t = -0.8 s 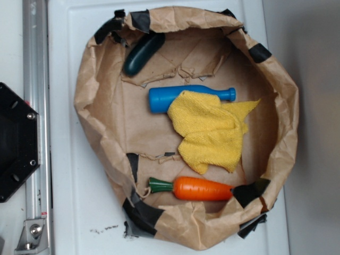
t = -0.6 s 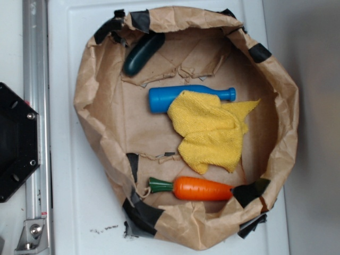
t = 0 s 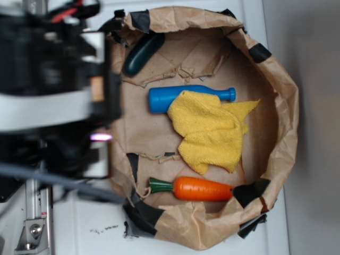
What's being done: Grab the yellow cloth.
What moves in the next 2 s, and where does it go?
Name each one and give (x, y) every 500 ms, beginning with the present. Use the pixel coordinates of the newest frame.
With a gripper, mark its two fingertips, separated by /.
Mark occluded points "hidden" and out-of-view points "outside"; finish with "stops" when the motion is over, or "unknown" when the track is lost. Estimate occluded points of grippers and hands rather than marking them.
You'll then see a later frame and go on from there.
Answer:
yellow cloth: (209, 130) (209, 130) (210, 130) (195, 131) (164, 124)
orange toy carrot: (193, 189) (194, 188) (195, 187) (194, 192) (193, 204)
robot's right gripper: (115, 75)/(114, 149) (229, 84)/(219, 136) (243, 114)/(232, 152) (235, 127)/(229, 147) (197, 110)/(200, 128)

